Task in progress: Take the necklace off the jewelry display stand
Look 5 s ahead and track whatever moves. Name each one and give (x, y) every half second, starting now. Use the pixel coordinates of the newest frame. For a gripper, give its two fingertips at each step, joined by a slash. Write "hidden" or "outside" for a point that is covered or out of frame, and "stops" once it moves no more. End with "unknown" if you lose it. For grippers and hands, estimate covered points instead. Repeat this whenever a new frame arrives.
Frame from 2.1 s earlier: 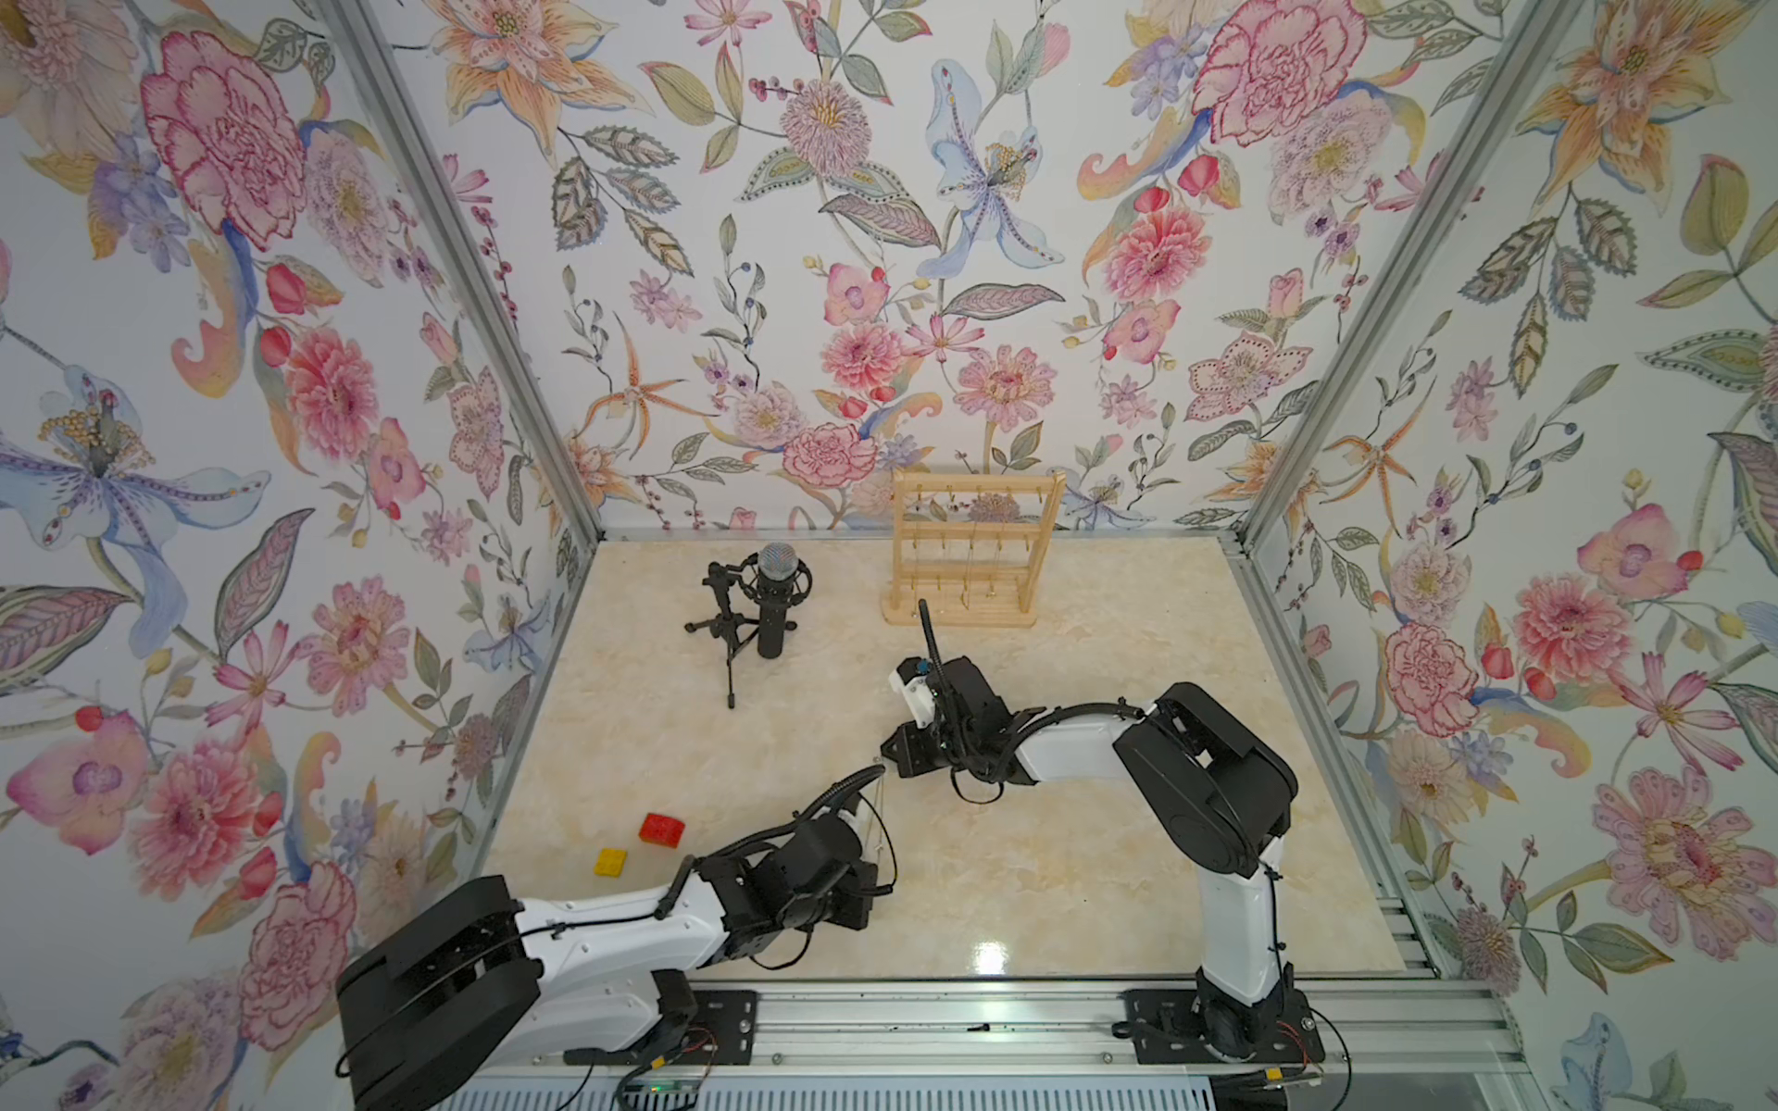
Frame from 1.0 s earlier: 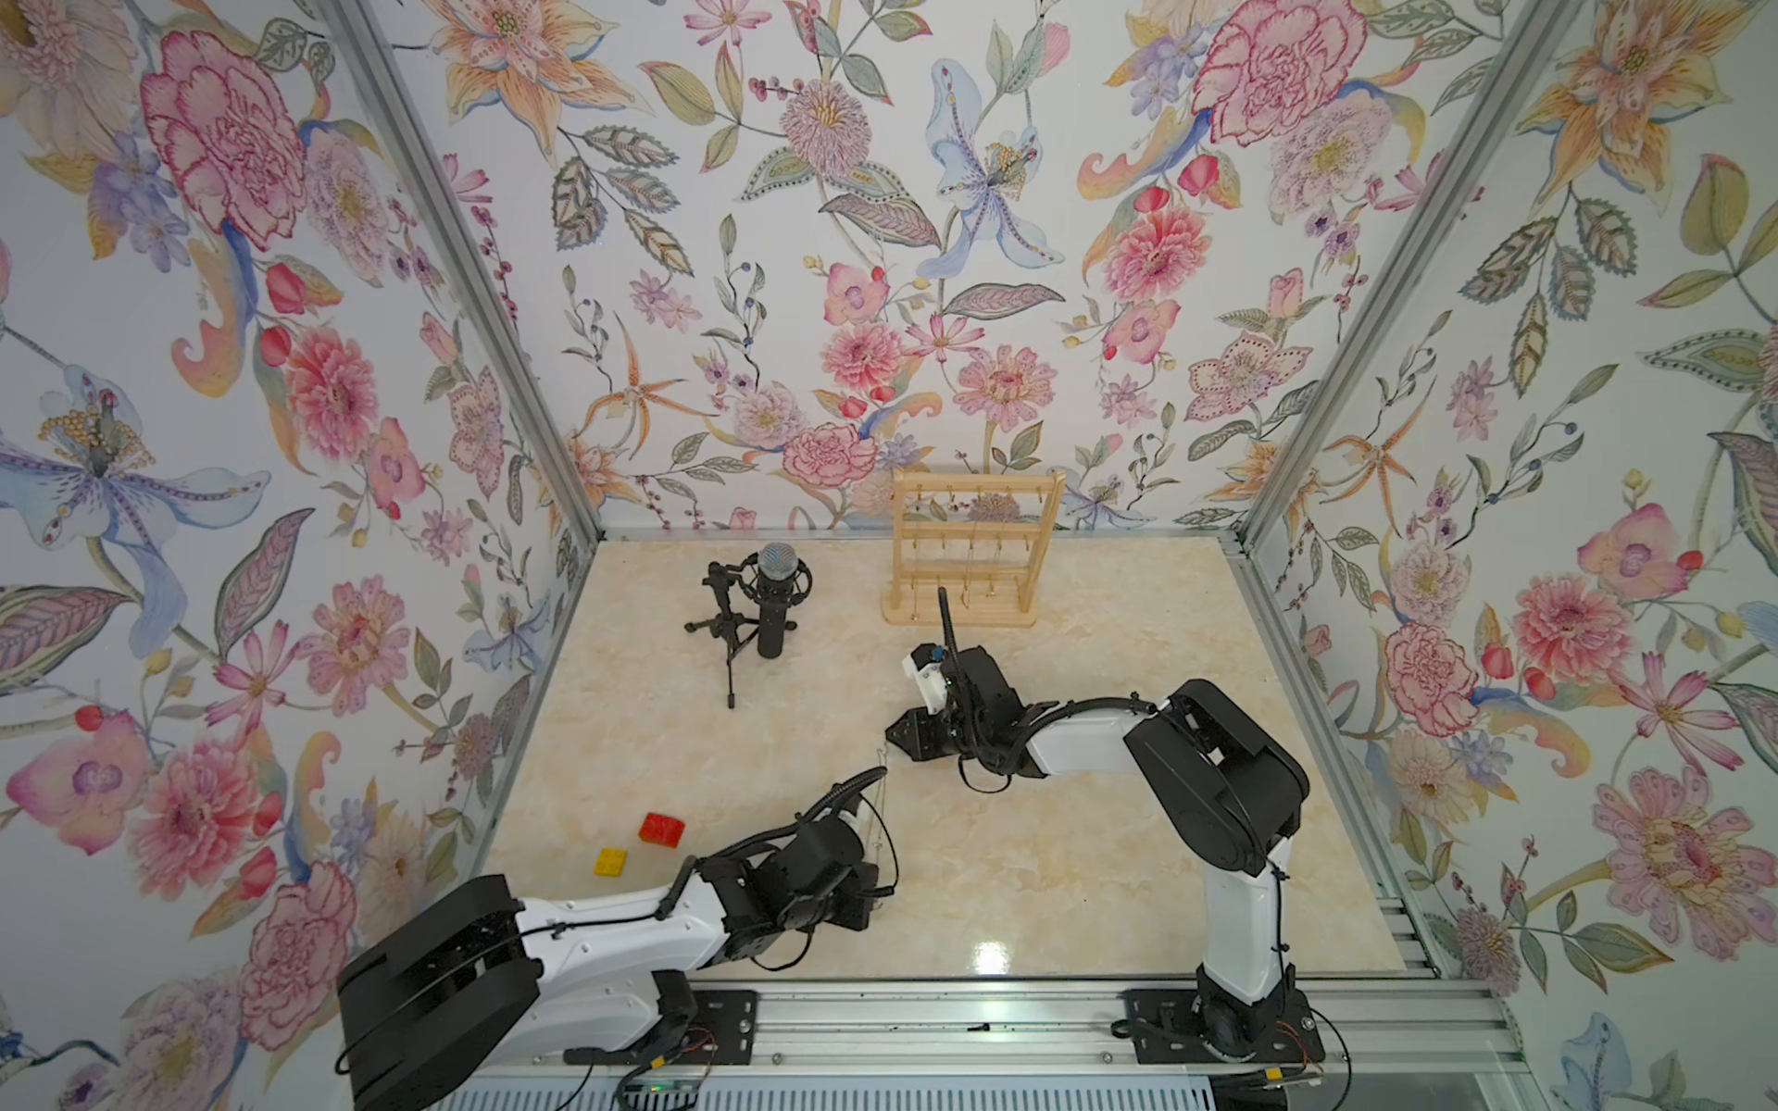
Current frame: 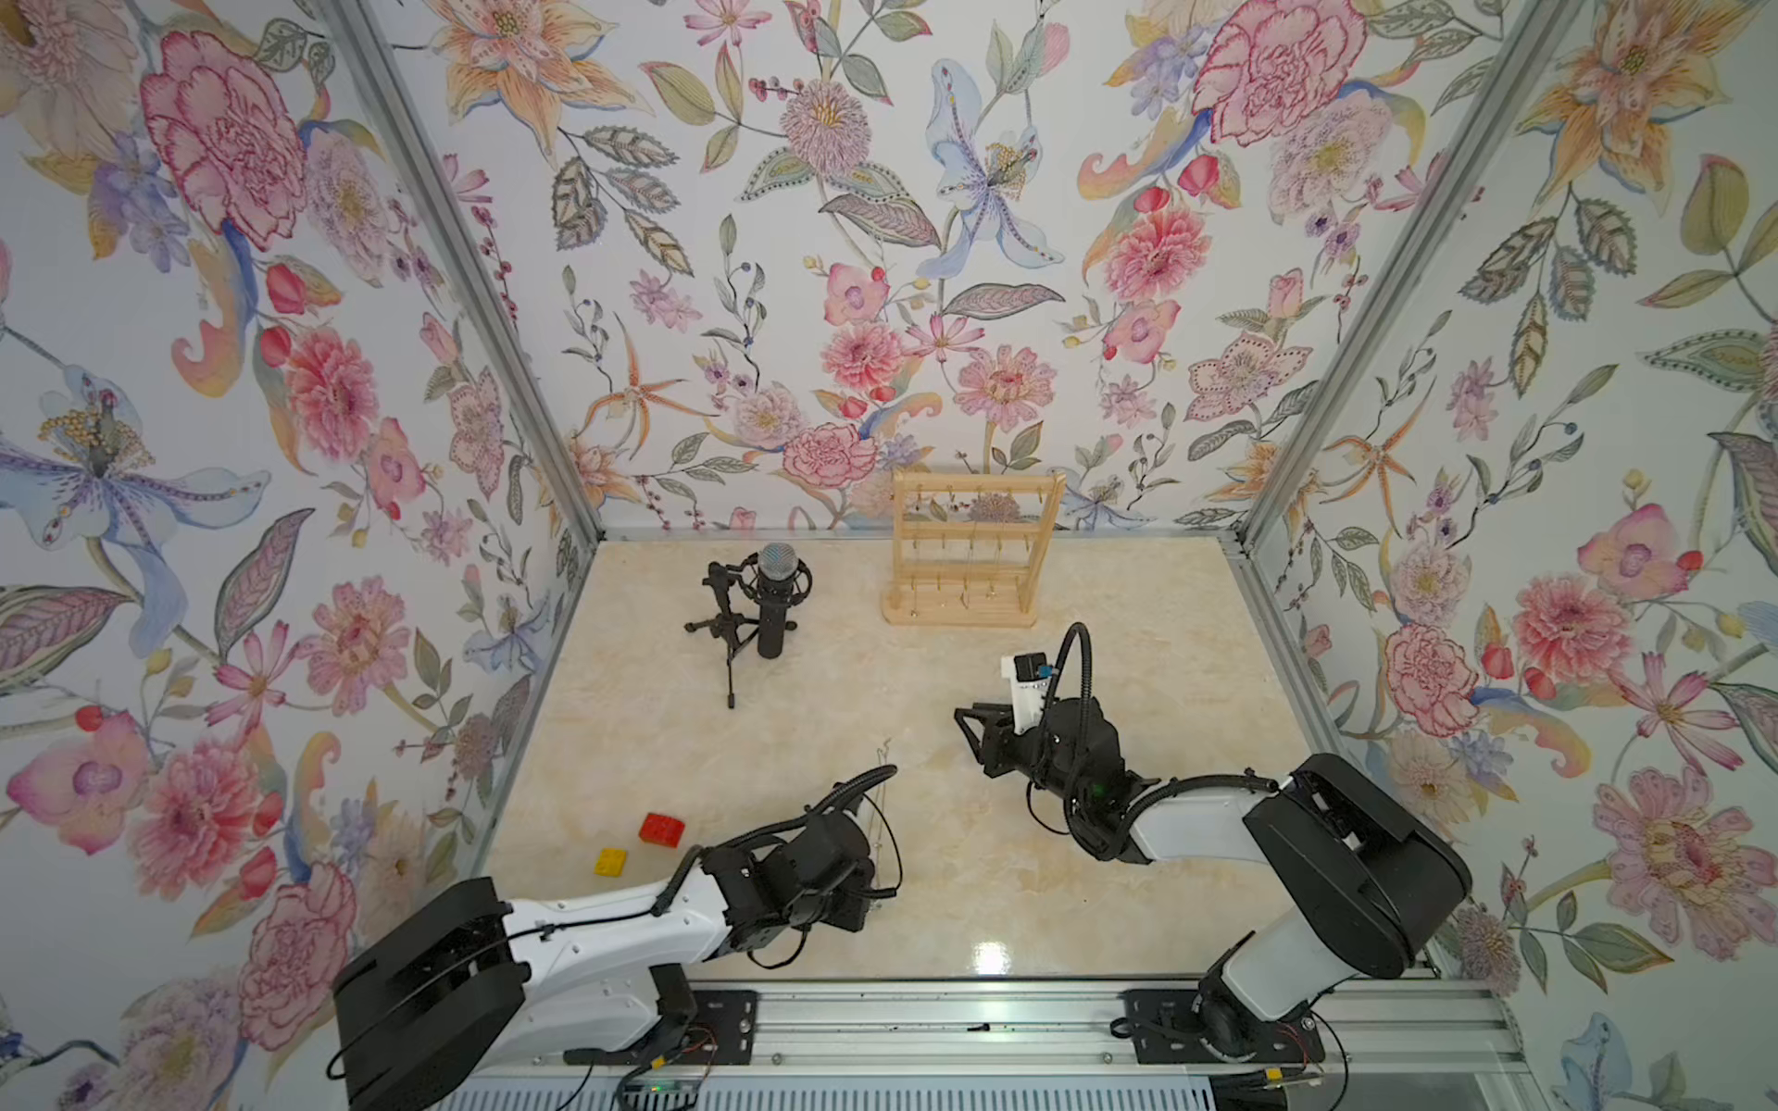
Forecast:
robot's left gripper: (860, 884)/(867, 886) (876, 853)/(895, 859) (868, 807)/(912, 823) (876, 730)/(949, 758) (949, 614)/(1022, 637) (962, 550)/(1034, 565) (911, 575)/(977, 587) (881, 581)/(946, 593) stops
robot's right gripper: (956, 713)/(973, 708) (972, 714)/(991, 710) (1007, 708)/(1029, 705) (1030, 710)/(1056, 708) (1044, 708)/(1072, 708) (1046, 706)/(1075, 708) (1083, 631)/(1116, 628) (1043, 586)/(1063, 585) (1023, 534)/(1039, 535) (1005, 519)/(1019, 520) (998, 511)/(1011, 511)

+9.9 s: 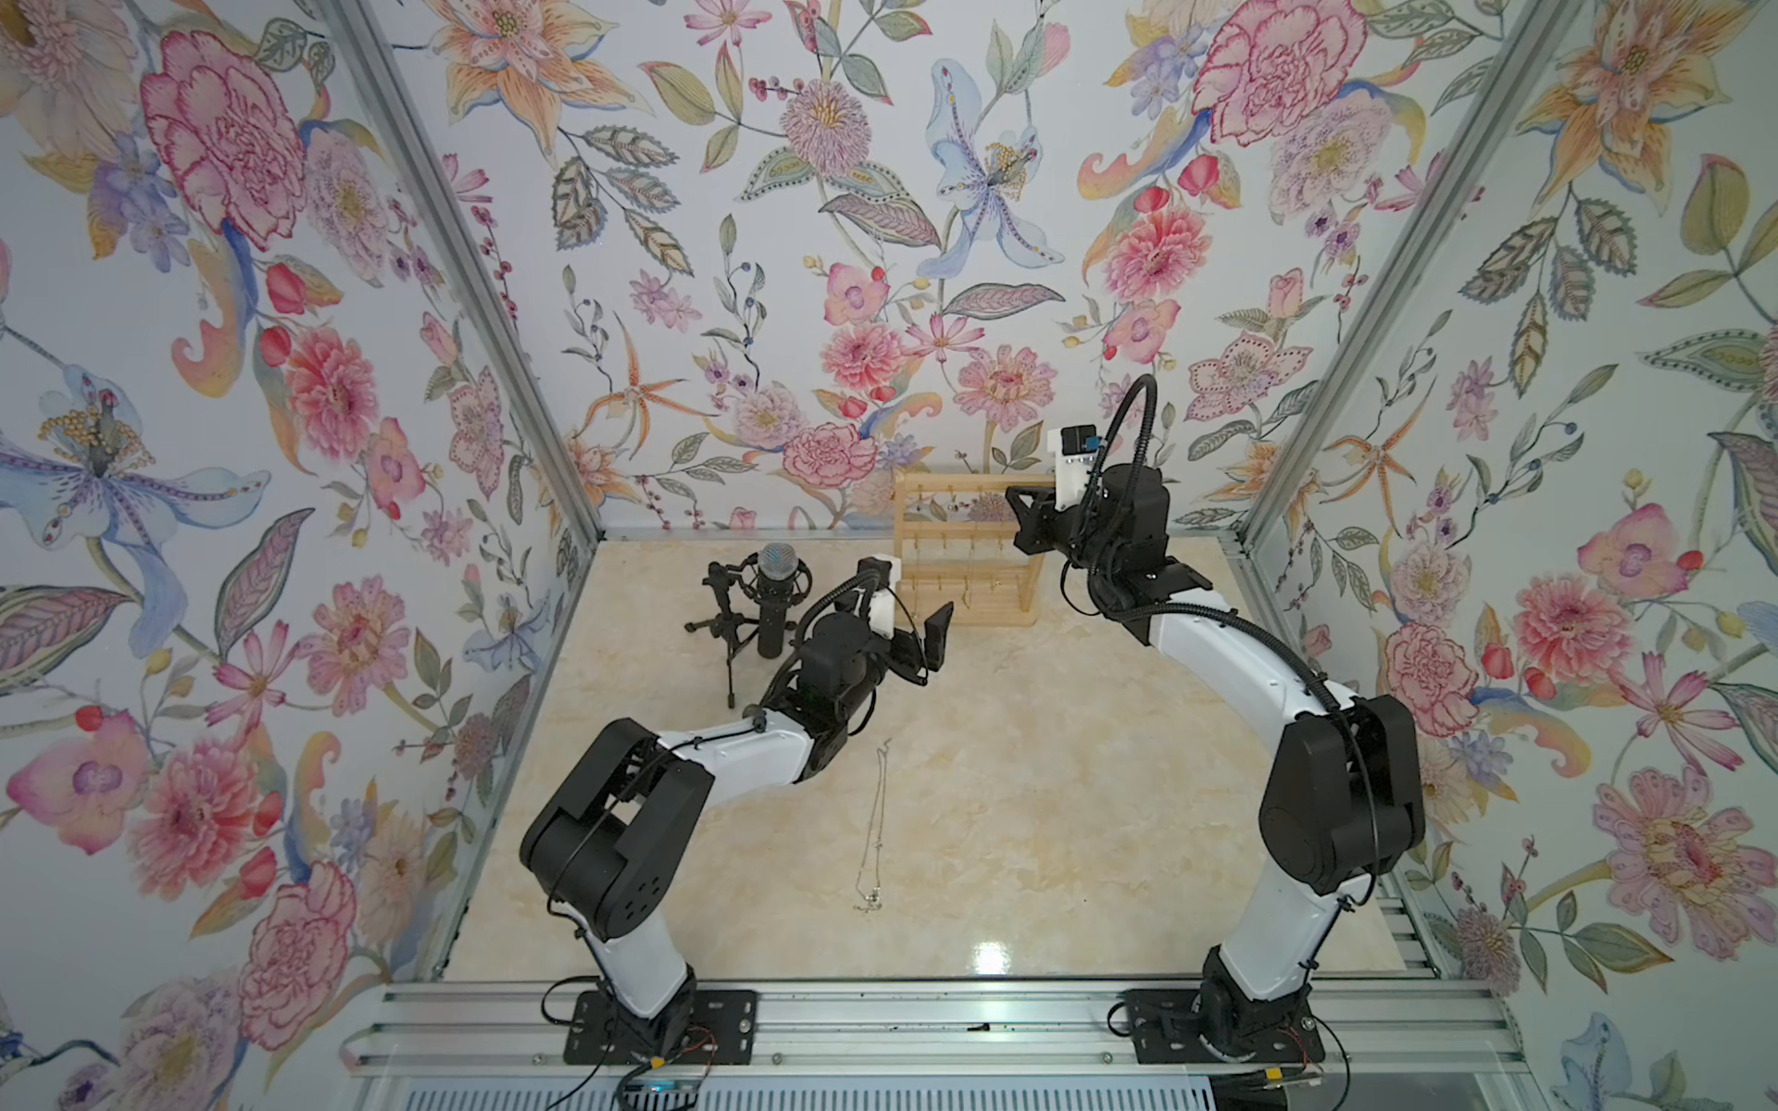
thin gold chain necklace: (1000, 542) (1000, 533) (1008, 528) (1014, 545) (1017, 576) (1027, 604) (1031, 629) (1034, 634) (1036, 642) (1035, 655) (1031, 678)
robot's left gripper: (885, 586)/(949, 605) (886, 587)/(949, 606) (881, 596)/(944, 616) (875, 596)/(939, 617) (898, 596)/(955, 635) (959, 603)/(1002, 655) (1009, 627)/(1038, 668) (1029, 641)/(1046, 668) (1041, 658)/(1043, 661) (1041, 660)/(1043, 662) (1023, 703)/(1024, 704)
robot's right gripper: (1007, 491)/(1008, 491) (1008, 477)/(1009, 477) (1018, 470)/(1018, 469) (1023, 487)/(1024, 487) (1024, 519)/(1025, 519) (1038, 550)/(1039, 550) (1037, 577)/(1038, 577) (1045, 583)/(1045, 582) (1045, 588)/(1046, 587) (1049, 594)/(1049, 593) (1051, 628)/(1051, 628)

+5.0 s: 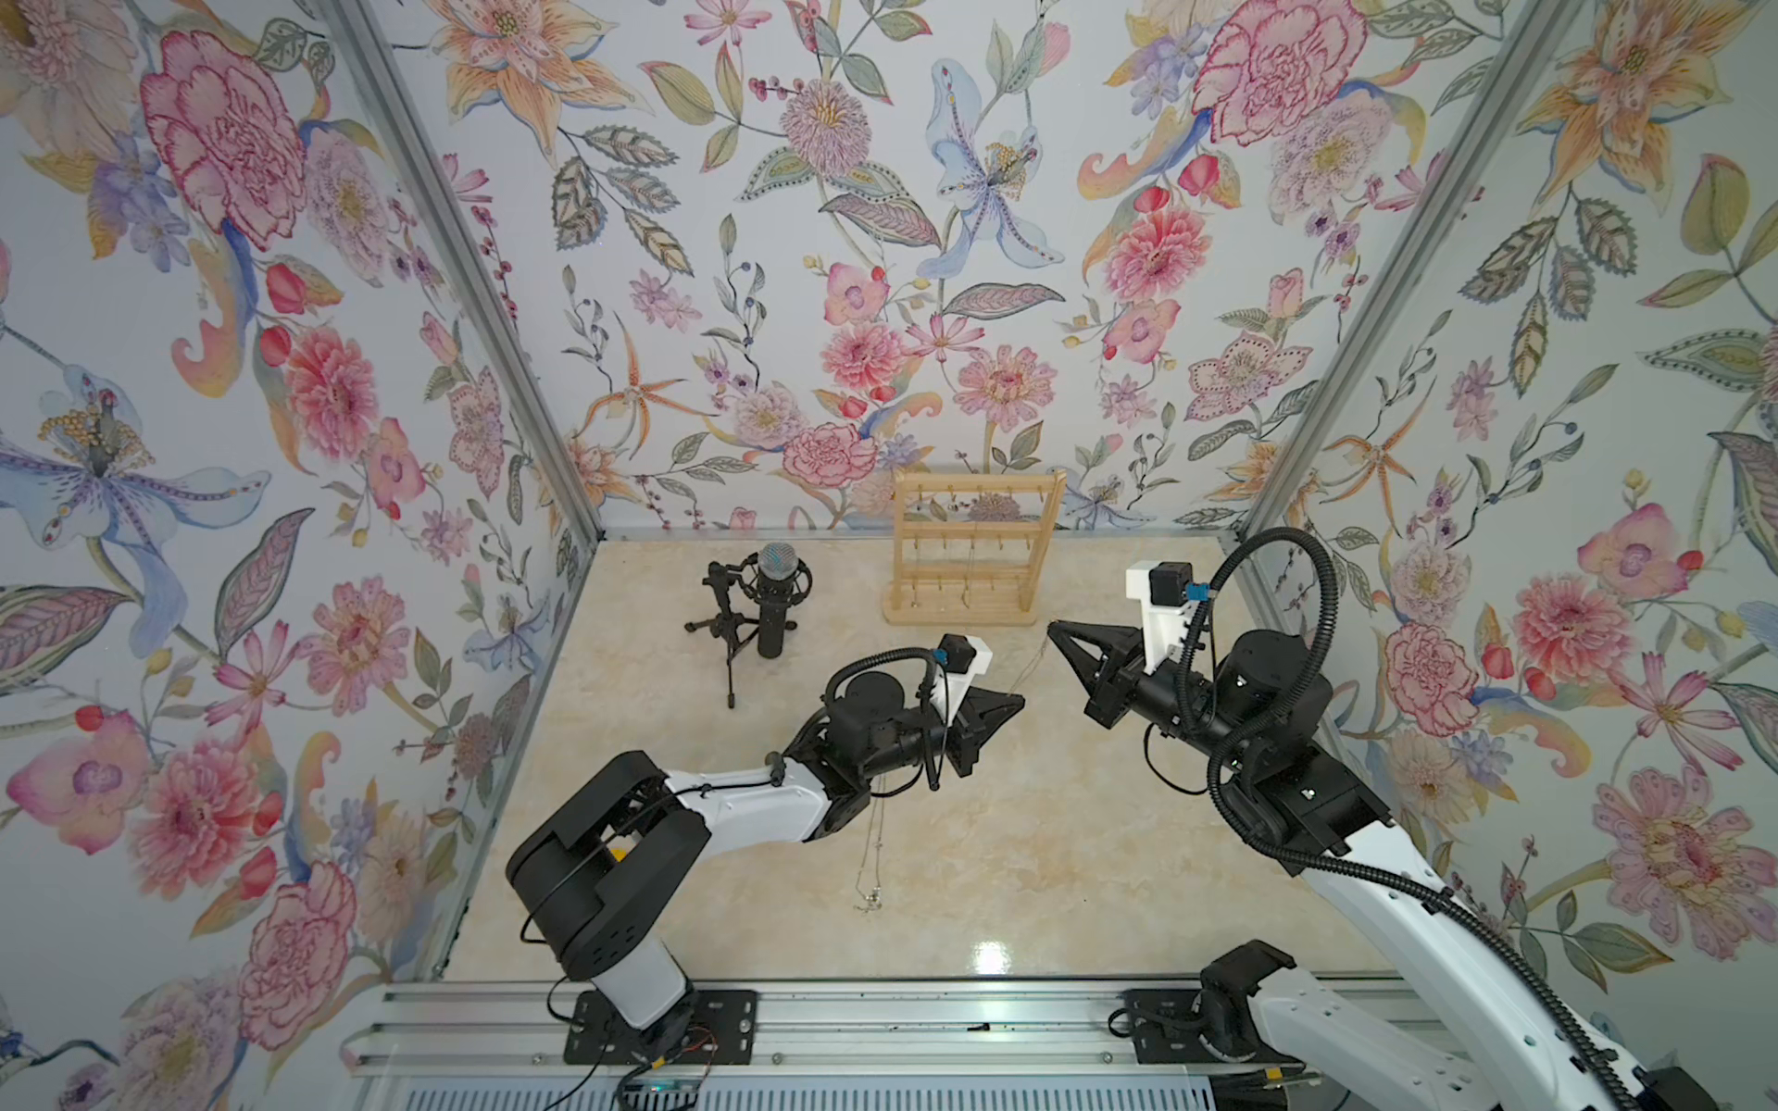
thin gold chain necklace: (1031, 678) (1020, 736) (992, 792) (967, 820) (956, 828) (949, 833) stops
robot's left gripper: (1023, 703)/(1024, 704) (1019, 783)/(1020, 785) (991, 836)/(992, 837) (964, 862)/(965, 863) (957, 880)/(958, 880) stops
robot's right gripper: (1051, 628)/(1051, 628) (1033, 674)/(1034, 674) (1008, 725)/(1009, 724) (977, 758)/(977, 758) (965, 763)/(966, 763) (960, 772)/(961, 771) (945, 771)/(946, 771) (933, 769)/(934, 768) (933, 766)/(933, 765) (932, 763)/(934, 763) (933, 743)/(938, 742)

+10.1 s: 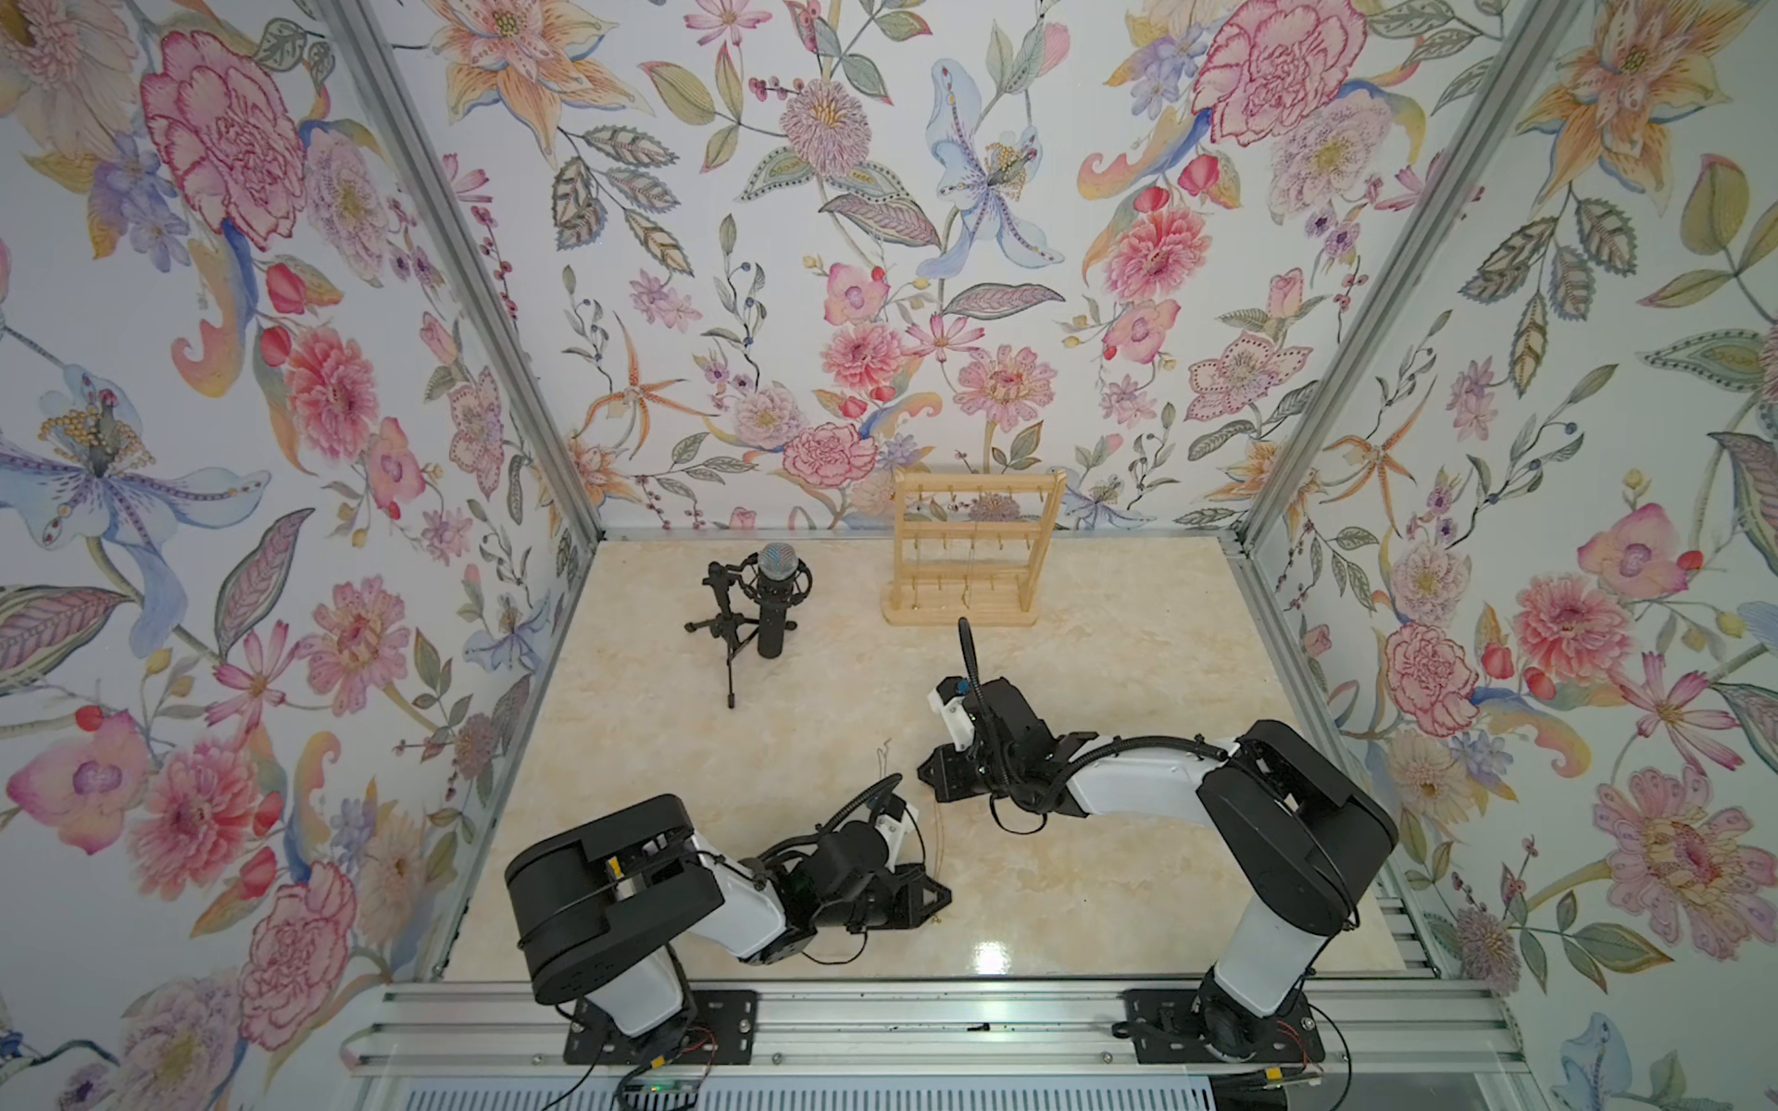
robot's left gripper: (947, 900)/(949, 899) (947, 900)/(948, 900) (947, 900)/(948, 900) (946, 900)/(948, 900) (943, 902)/(945, 902) (942, 903)/(944, 903) (934, 902)/(953, 902) (924, 890)/(958, 892) (915, 882)/(970, 889) (905, 858)/(966, 873) (896, 774)/(966, 800)
robot's right gripper: (919, 774)/(922, 773) (920, 782)/(923, 782) (920, 779)/(922, 779) (921, 764)/(926, 764) (931, 758)/(938, 758) (926, 771)/(935, 769) (931, 770)/(943, 768) (935, 763)/(950, 760) (944, 750)/(961, 747) (986, 726)/(1013, 725) (1065, 708)/(1106, 711)

